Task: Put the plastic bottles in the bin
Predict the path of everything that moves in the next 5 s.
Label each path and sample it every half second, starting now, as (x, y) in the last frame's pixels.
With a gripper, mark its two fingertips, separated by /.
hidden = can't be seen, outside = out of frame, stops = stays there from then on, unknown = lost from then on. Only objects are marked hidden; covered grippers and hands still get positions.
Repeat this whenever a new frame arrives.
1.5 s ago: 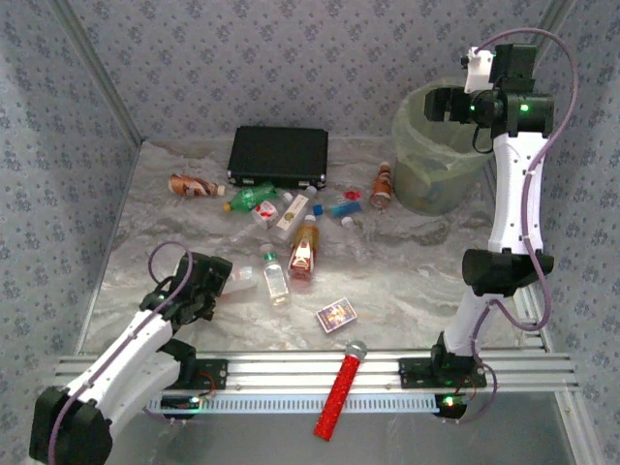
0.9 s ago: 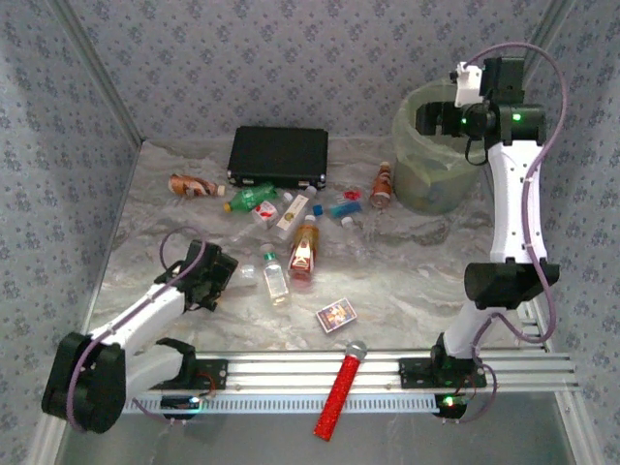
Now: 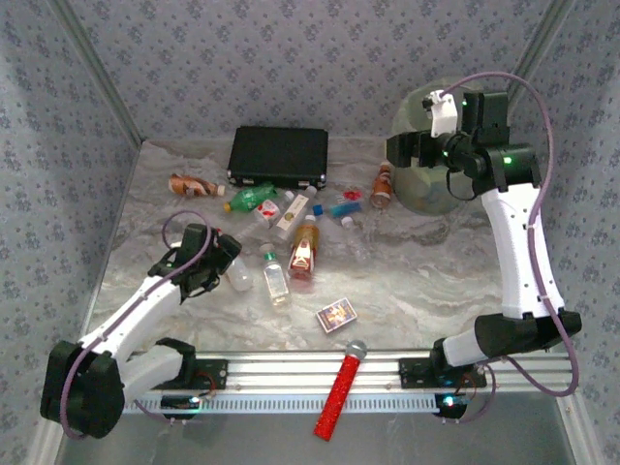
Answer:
white bottle with red cap: (232, 264) (226, 256) (221, 248) (269, 185) (299, 176) (357, 140) (416, 104) (460, 98) (468, 117) hidden hidden
robot's left gripper: (217, 273)/(234, 248) (239, 277)/(254, 260) (236, 265)/(247, 254) (271, 215)/(282, 214) (297, 204)/(305, 206) (295, 199)/(311, 203) (265, 233)/(292, 225) (259, 263)/(291, 254) (264, 275)/(297, 269) (262, 281)/(295, 274) (266, 281)/(298, 274)
robot's right gripper: (390, 146)/(423, 141) (389, 149)/(421, 145) (373, 154)/(404, 149) (295, 176)/(318, 172) (281, 170)/(295, 170) (293, 157)/(302, 157) (389, 94)/(402, 95) (467, 74)/(484, 77) (462, 115)/(479, 116) (451, 138)/(477, 140) (450, 124)/(487, 129)

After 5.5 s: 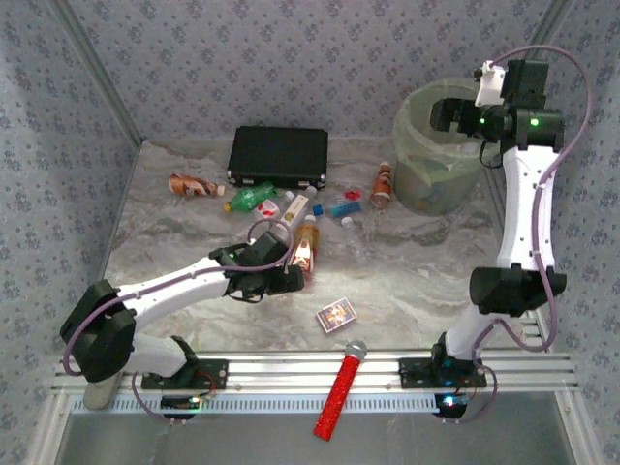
clear bottle with green neck band: (275, 276) hidden hidden (274, 219) (298, 205) (316, 194) (324, 183) (385, 141) (459, 116) (479, 123) (464, 133)
robot's left gripper: (263, 289)/(296, 283) (265, 295)/(293, 290) (271, 294)/(290, 291) (261, 271)/(280, 270) (293, 217)/(309, 220) (309, 216)/(322, 220) (305, 214)/(324, 219) (289, 218)/(315, 224) (262, 246)/(294, 244) (255, 256)/(287, 252) (255, 257)/(288, 252)
robot's right gripper: (438, 115)/(476, 120) (410, 145)/(440, 152) (389, 170)/(412, 177) (355, 183)/(374, 186) (308, 195)/(326, 200) (304, 183)/(319, 187) (309, 178)/(320, 181) (365, 124)/(380, 126) (463, 93)/(485, 98) (468, 122)/(487, 128) (449, 135)/(473, 142)

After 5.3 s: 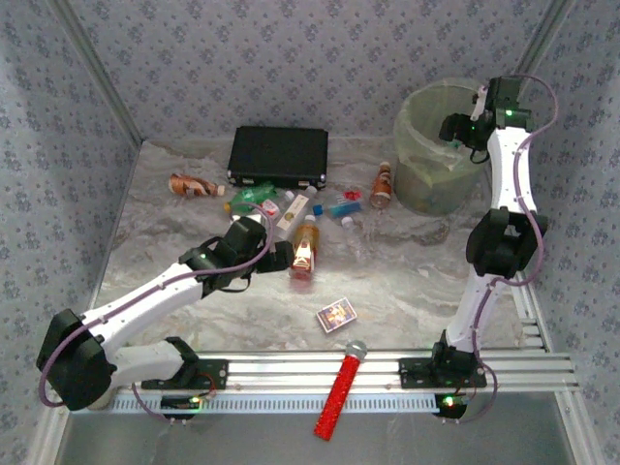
amber tea bottle with red label: (304, 251) (304, 251) (304, 251) (311, 243) (320, 232) (329, 222) (333, 213) (336, 203) (394, 148) (447, 103) (447, 115)
robot's left gripper: (255, 257)/(288, 253) (267, 255)/(300, 252) (286, 250)/(320, 253) (288, 260)/(320, 265) (291, 261)/(312, 266) (307, 238)/(326, 243) (319, 232)/(336, 238) (314, 228)/(341, 236) (289, 238)/(319, 245) (274, 245)/(306, 249) (260, 251)/(292, 254)
robot's right gripper: (447, 134)/(474, 143) (457, 107)/(494, 117) (438, 135)/(473, 145) (404, 189)/(432, 199) (377, 203)/(399, 216) (343, 204)/(360, 214) (329, 201)/(345, 211) (330, 192)/(343, 200) (381, 132)/(397, 136) (457, 79)/(480, 86) (444, 97)/(464, 104)

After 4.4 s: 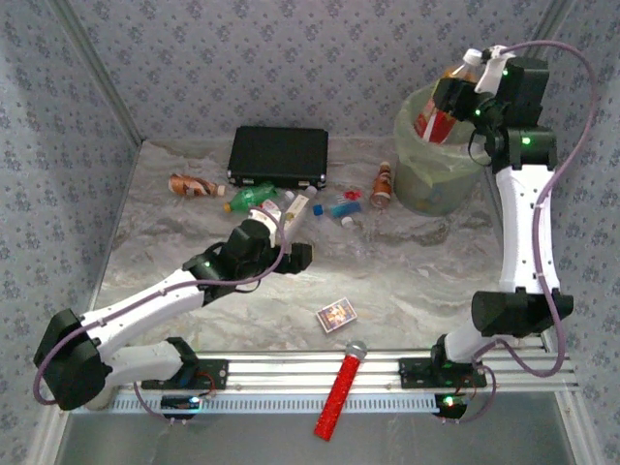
amber tea bottle with red label: (447, 100) (447, 112) (441, 123) (432, 130) (424, 133) stops
robot's left gripper: (277, 244)/(308, 249) (264, 248)/(296, 251) (251, 257)/(284, 257) (251, 259)/(283, 258) (251, 262)/(284, 261) (254, 250)/(287, 249) (205, 230)/(235, 213) (194, 209)/(209, 181) (201, 207)/(213, 181) (204, 202)/(213, 186) (203, 196)/(209, 188)
robot's right gripper: (443, 87)/(465, 92) (452, 85)/(473, 92) (431, 116)/(450, 124) (422, 131)/(447, 144) (443, 111)/(477, 123) (451, 112)/(491, 123) (426, 136)/(466, 143) (424, 158)/(462, 165) (432, 166)/(469, 174) (437, 165)/(472, 176) (427, 158)/(457, 167)

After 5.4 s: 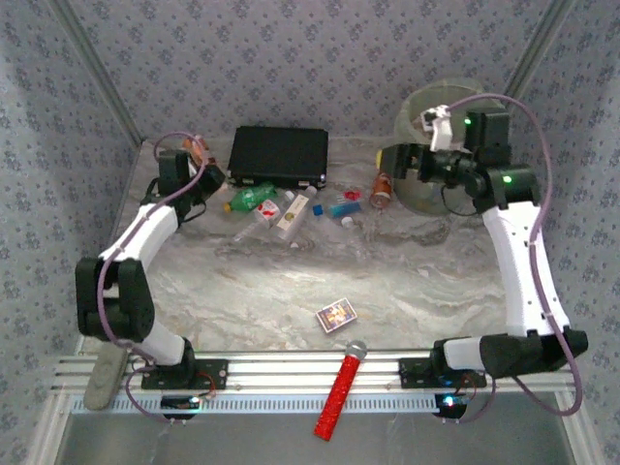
brown coffee bottle with white swirl: (201, 161) (252, 167) (303, 173) (320, 164) (354, 130) (393, 126) (433, 130) (473, 134) (472, 139) (472, 141) hidden
robot's left gripper: (213, 182)/(220, 175) (291, 198)/(296, 196) (313, 199)/(318, 198) (315, 190)/(319, 189) (309, 195)/(323, 191) (286, 200)/(305, 194) (264, 200)/(285, 193) (245, 216)/(270, 208) (236, 222)/(262, 213) (232, 223)/(261, 216) (223, 215)/(249, 214)
robot's right gripper: (379, 158)/(405, 160) (313, 160)/(332, 163) (300, 158)/(314, 162) (308, 153)/(318, 156) (333, 123)/(344, 126) (447, 78)/(464, 84) (486, 88)/(503, 94) (468, 122)/(483, 127) (456, 131)/(479, 139) (465, 111)/(497, 121) (423, 130)/(454, 136)

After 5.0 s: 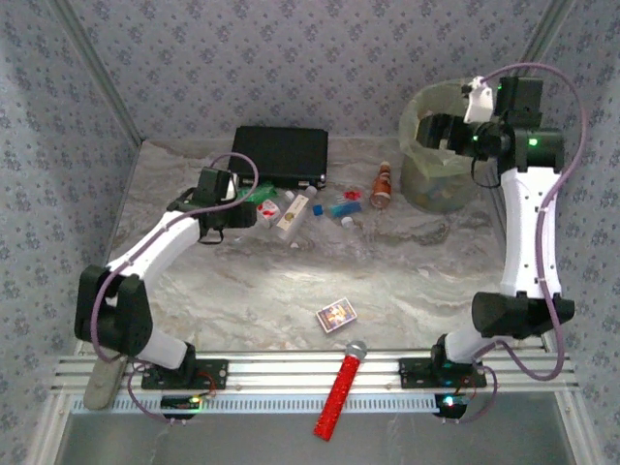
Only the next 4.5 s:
green bottle with yellow cap: (251, 198) (251, 198) (252, 198) (253, 199) (250, 195) (246, 184) (272, 181) (281, 180) (295, 166) (316, 145)
robot's left gripper: (223, 215)/(249, 214) (223, 197)/(247, 199) (233, 201)/(254, 205) (238, 205)/(252, 209) (229, 202)/(243, 205) (229, 200)/(244, 200) (261, 197)/(275, 198) (270, 199)/(284, 201) (268, 195)/(289, 199) (253, 200)/(281, 204)
robot's right gripper: (422, 131)/(453, 137) (406, 151)/(436, 155) (410, 157)/(442, 160) (408, 158)/(440, 161) (391, 156)/(420, 157) (321, 167)/(345, 167) (281, 175)/(305, 178) (278, 169)/(295, 172) (281, 163)/(294, 165) (383, 98)/(398, 102)

